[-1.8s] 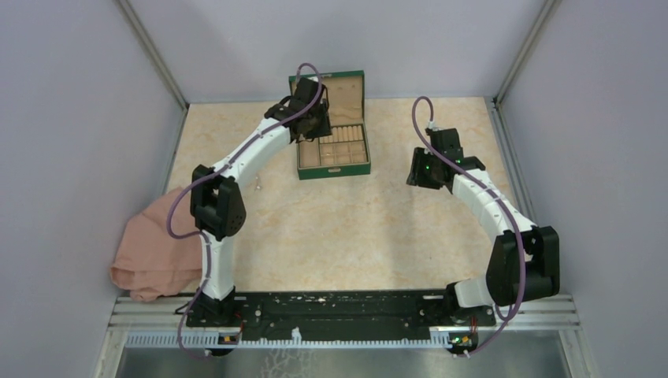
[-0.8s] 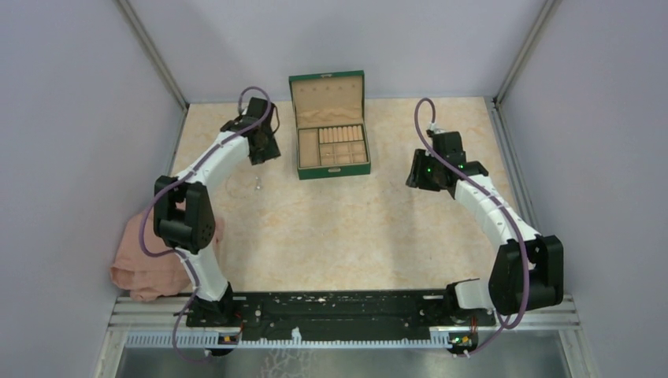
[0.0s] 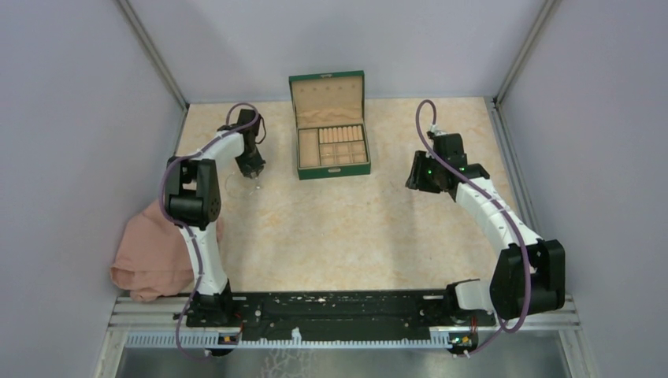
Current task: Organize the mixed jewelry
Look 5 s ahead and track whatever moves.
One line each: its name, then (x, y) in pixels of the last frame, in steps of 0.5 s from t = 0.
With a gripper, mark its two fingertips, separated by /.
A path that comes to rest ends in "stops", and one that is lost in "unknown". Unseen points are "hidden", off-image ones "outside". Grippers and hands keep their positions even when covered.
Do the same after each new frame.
thin silver hoop necklace: (242, 185) (245, 189) (261, 199) (267, 205) (275, 211) (290, 219) (314, 222) (336, 224) stops
robot's left gripper: (251, 176)/(256, 174) (263, 187)/(264, 187) (306, 217)/(311, 216) (264, 218)/(274, 214) (256, 224)/(263, 220) (269, 225)/(269, 225) (315, 227)/(315, 227) (320, 218)/(320, 218) (317, 222)/(325, 222) (320, 235)/(329, 235) (326, 243)/(333, 244)
robot's right gripper: (408, 184)/(419, 186) (408, 184)/(418, 185) (407, 184)/(418, 186) (406, 189)/(416, 191) (406, 188)/(416, 190) (406, 190)/(416, 192) (402, 204)/(412, 207) (378, 219)/(388, 220) stops

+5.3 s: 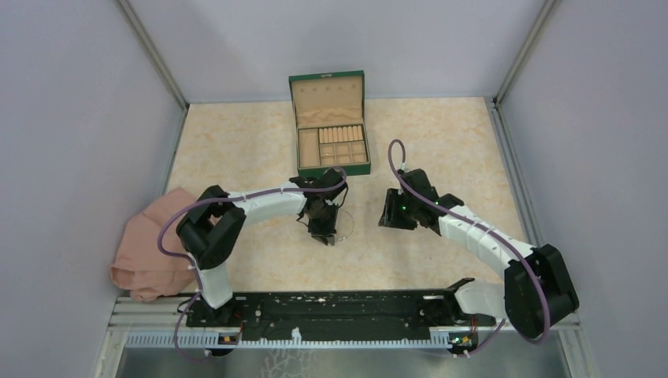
thin silver hoop necklace: (336, 224) (340, 220) (345, 211) (346, 210) (348, 189) (338, 154) (332, 127) (329, 103) (329, 98) (332, 101) (335, 102)
robot's left gripper: (329, 243)/(333, 244) (337, 234)/(337, 234) (340, 227)/(340, 227) (341, 226)/(341, 226) (331, 211)/(352, 214) (295, 164)/(314, 160) (274, 161)/(292, 154) stops
robot's right gripper: (380, 223)/(391, 224) (373, 227)/(388, 230) (363, 210)/(375, 217) (361, 212)/(363, 213) (362, 200)/(363, 200) (352, 152)/(352, 152) (339, 107)/(340, 108) (338, 101)/(339, 101) (343, 101)/(344, 101) (343, 108)/(343, 108) (343, 117)/(350, 122)

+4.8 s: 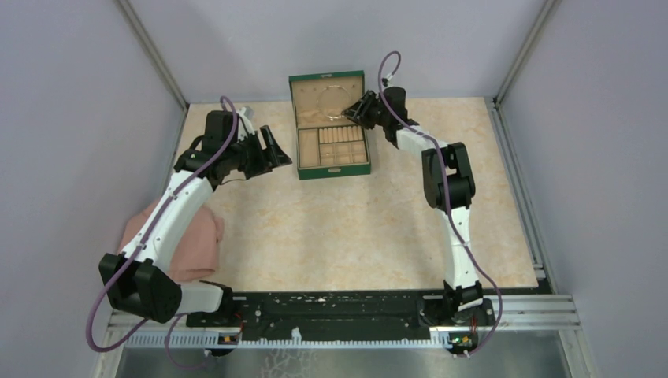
thin silver hoop necklace: (335, 102) (335, 102) (335, 102) (335, 102) (335, 102) (335, 102) (336, 102) (344, 108) (357, 126) (365, 139) (366, 143)
green jewelry box: (330, 125) (330, 125) (330, 125) (330, 125) (330, 125) (330, 125) (330, 124) (338, 130) (350, 149) (358, 163) (359, 167)
robot's left gripper: (272, 168)/(290, 160) (282, 107)/(301, 98) (295, 68)/(311, 60) (282, 59)/(297, 51) (265, 74)/(283, 65) (253, 124)/(272, 116) (251, 129)/(271, 121) (255, 135)/(274, 127) (259, 140)/(277, 132) (262, 141)/(279, 132) (267, 142)/(284, 133)
robot's right gripper: (342, 113)/(347, 117) (364, 113)/(375, 119) (395, 155)/(410, 160) (394, 171)/(409, 177) (362, 158)/(376, 167) (362, 158)/(372, 167) (365, 161)/(371, 166) (370, 170)/(375, 173) (386, 195)/(387, 196) (394, 208)/(395, 208) (391, 207)/(401, 208)

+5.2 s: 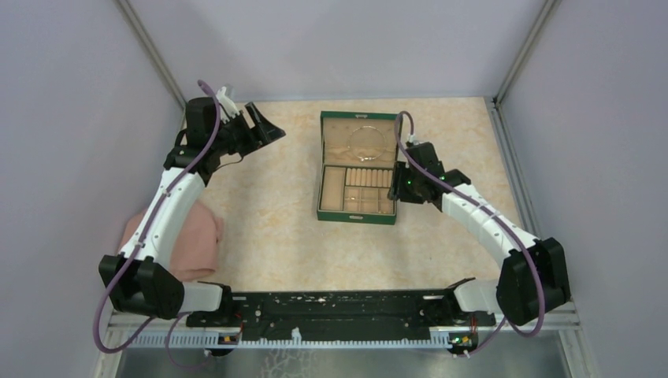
green jewelry box: (359, 167) (359, 167) (359, 167) (359, 168) (358, 188) stops
robot's left gripper: (267, 141)/(284, 132) (272, 143)/(289, 135) (270, 141)/(288, 133) (271, 141)/(289, 132) (272, 139)/(290, 131) (301, 151)/(320, 146) (320, 186)/(341, 185) (319, 190)/(341, 193) (324, 192)/(346, 197) (327, 199)/(349, 204) (331, 128)/(359, 132)
robot's right gripper: (390, 194)/(403, 196) (409, 130)/(423, 135) (400, 99)/(412, 107) (385, 114)/(395, 121) (389, 150)/(399, 156) (387, 170)/(401, 175) (381, 185)/(388, 186) (382, 194)/(388, 195) (385, 195)/(391, 196) (383, 202)/(389, 203) (390, 119)/(427, 123)

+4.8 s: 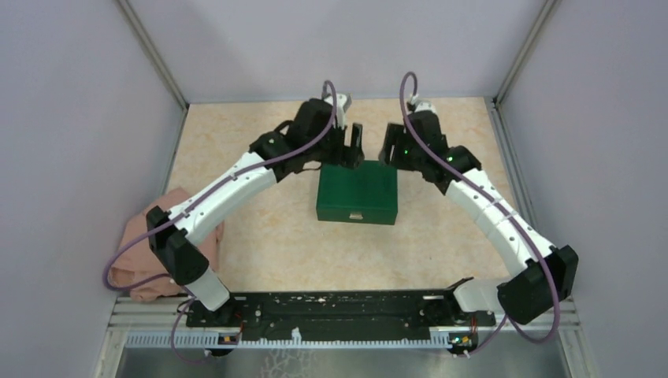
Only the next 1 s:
robot's left gripper: (336, 151)/(362, 158) (287, 101)/(311, 96) (264, 101)/(293, 97)
robot's right gripper: (380, 155)/(402, 158) (456, 82)/(502, 96) (464, 105)/(500, 122)

